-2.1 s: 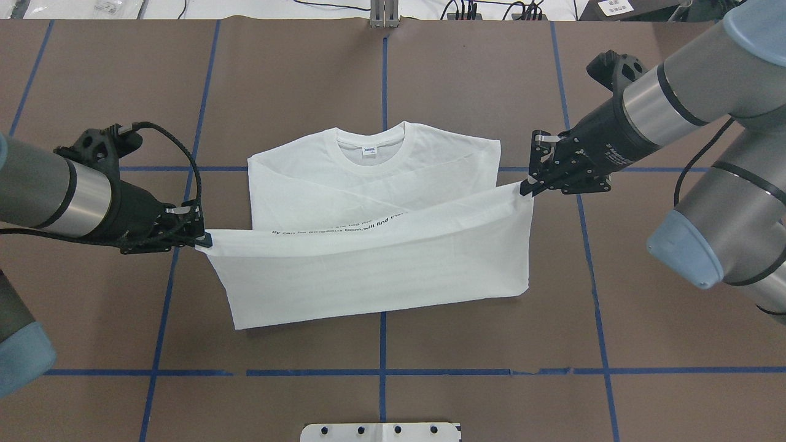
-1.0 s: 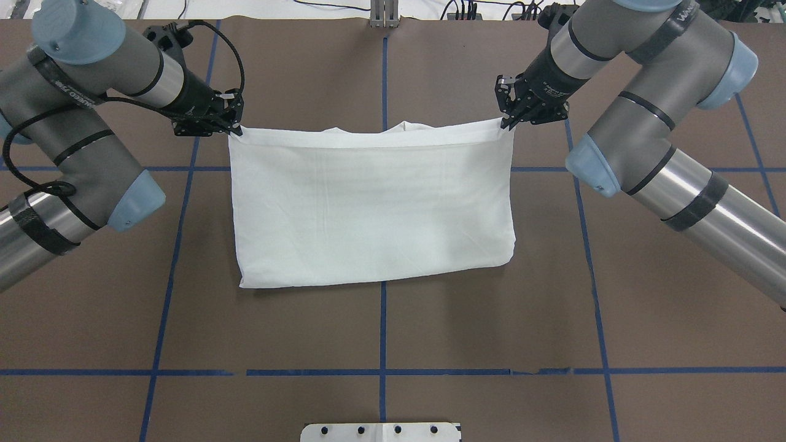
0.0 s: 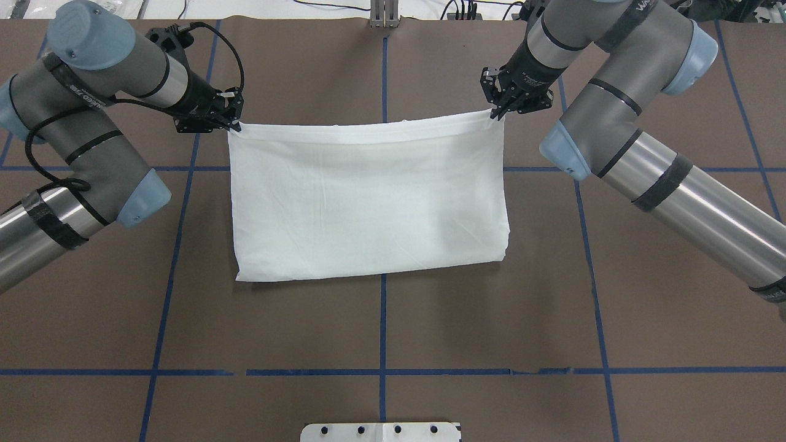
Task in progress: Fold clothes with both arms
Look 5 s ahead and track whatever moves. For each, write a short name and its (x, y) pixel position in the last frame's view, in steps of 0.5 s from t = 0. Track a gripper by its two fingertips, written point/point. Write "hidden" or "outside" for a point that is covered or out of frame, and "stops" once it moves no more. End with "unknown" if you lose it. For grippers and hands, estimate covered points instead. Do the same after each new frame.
white T-shirt: (368, 196) (371, 203) (371, 203) (371, 203) (371, 203) (371, 203) (371, 203) (371, 203) (371, 203) (372, 203) (386, 206)
robot's left gripper: (236, 128)/(238, 128) (235, 129)/(248, 123) (214, 127)/(254, 109) (212, 121)/(254, 104) (208, 122)/(250, 107) (207, 114)/(251, 98) stops
robot's right gripper: (494, 116)/(495, 117) (480, 115)/(496, 120) (472, 102)/(516, 113) (507, 123)/(551, 130) (482, 177)/(526, 186) (474, 182)/(518, 192) (474, 203)/(519, 215) (473, 239)/(517, 248) (472, 246)/(504, 253) (492, 248)/(494, 248) (509, 245)/(510, 245)

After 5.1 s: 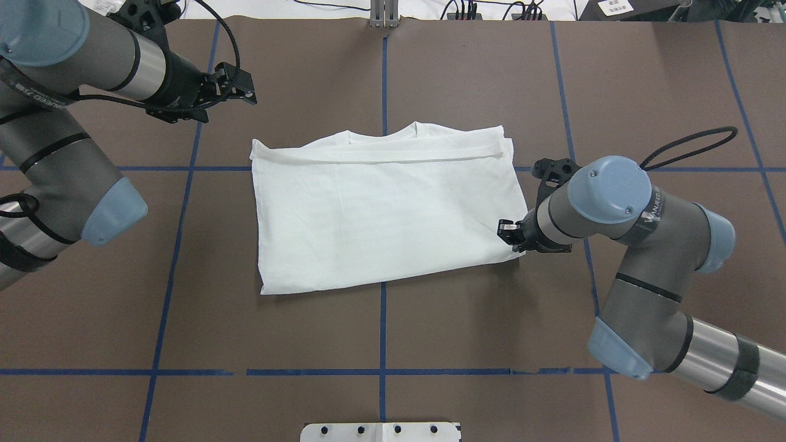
white T-shirt: (388, 206) (420, 234) (451, 262) (476, 288) (483, 309) (488, 323) stops
robot's left gripper: (209, 116)/(253, 100) (209, 118)/(253, 102) (209, 118)/(253, 102) (209, 119)/(253, 103) (209, 119)/(254, 104) (241, 159)/(285, 143) (295, 246)/(338, 226) (316, 307)/(359, 287) (319, 319)/(359, 300) (326, 317)/(357, 303) (342, 311)/(347, 309)
robot's right gripper: (514, 246)/(515, 247) (555, 271)/(557, 272) (579, 334)/(580, 335) (576, 420)/(578, 420) outside (521, 385)/(569, 397) (514, 267)/(564, 290) (519, 226)/(567, 251) (520, 221)/(568, 246) stops

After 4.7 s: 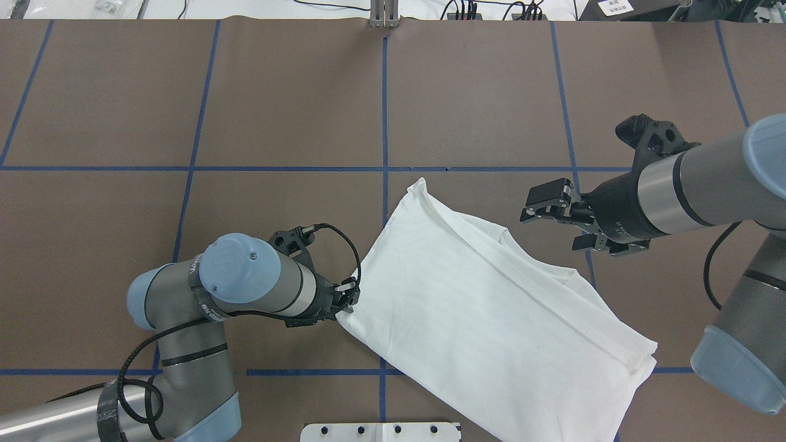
white T-shirt: (488, 323) (489, 321) (453, 297) (406, 256) (382, 225) (381, 213) stops
robot's left gripper: (332, 315)/(353, 305) (343, 305)/(345, 304) (316, 246)/(319, 245) (284, 182)/(287, 181) (288, 130)/(290, 129) (308, 105)/(310, 104) (303, 103)/(324, 94) (283, 84)/(321, 69) (230, 89)/(268, 77) (198, 98)/(239, 87) (193, 96)/(234, 85)
robot's right gripper: (523, 218)/(571, 244) (526, 214)/(573, 240) (534, 199)/(581, 227) (537, 192)/(584, 220) (541, 189)/(587, 218) (546, 186)/(592, 215) (549, 182)/(594, 210) (545, 176)/(592, 199) (498, 150)/(545, 166) (443, 128)/(489, 134) (425, 118)/(468, 117)

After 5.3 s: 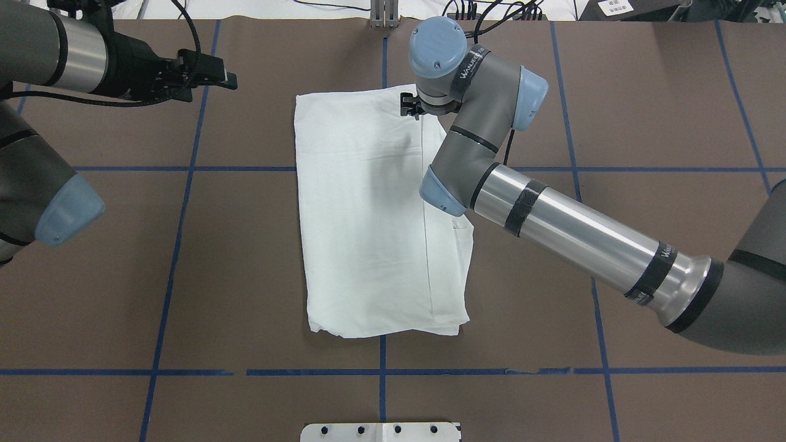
robot's right gripper: (419, 116)/(461, 114) (417, 117)/(457, 113) (419, 119)/(459, 113) (426, 119)/(466, 111) (436, 113)/(475, 103) (458, 118)/(497, 106) (453, 112)/(493, 101) (432, 114)/(472, 103) (429, 139)/(469, 128) (438, 155)/(478, 144) (447, 163)/(488, 152)

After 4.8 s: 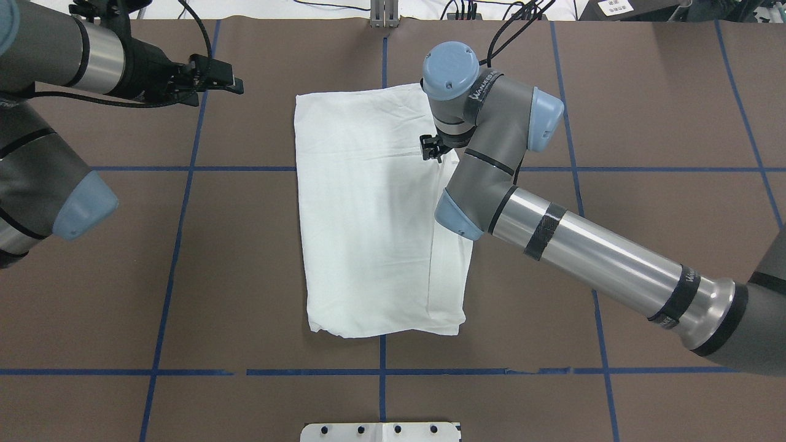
robot's right gripper: (441, 159)/(482, 148) (457, 169)/(498, 157) (462, 172)/(502, 159) (448, 175)/(489, 163) (441, 193)/(482, 179) (444, 211)/(486, 196) (443, 216)/(484, 201) (445, 223)/(486, 208) (461, 230)/(502, 214) (493, 244)/(536, 228) (487, 245)/(531, 228)

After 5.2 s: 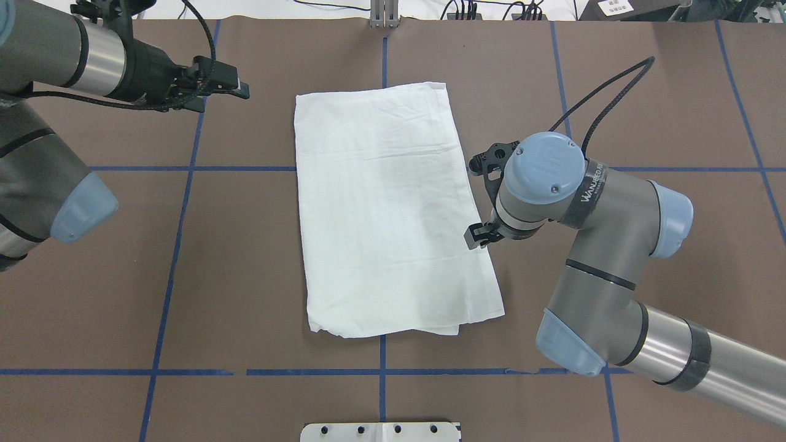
robot's left gripper: (206, 106)/(247, 94) (217, 176)/(256, 156) (275, 276)/(314, 248) (304, 345)/(344, 316) (307, 344)/(345, 317) (311, 339)/(344, 315) (314, 330)/(339, 311) (328, 319)/(331, 317) stops
robot's right gripper: (483, 243)/(528, 226) (472, 240)/(520, 226) (461, 235)/(511, 226) (454, 229)/(506, 224) (458, 222)/(509, 218) (459, 220)/(510, 217) (459, 219)/(510, 216) (459, 219)/(510, 216) (451, 237)/(502, 238) (432, 274)/(482, 289) (432, 300)/(477, 319)

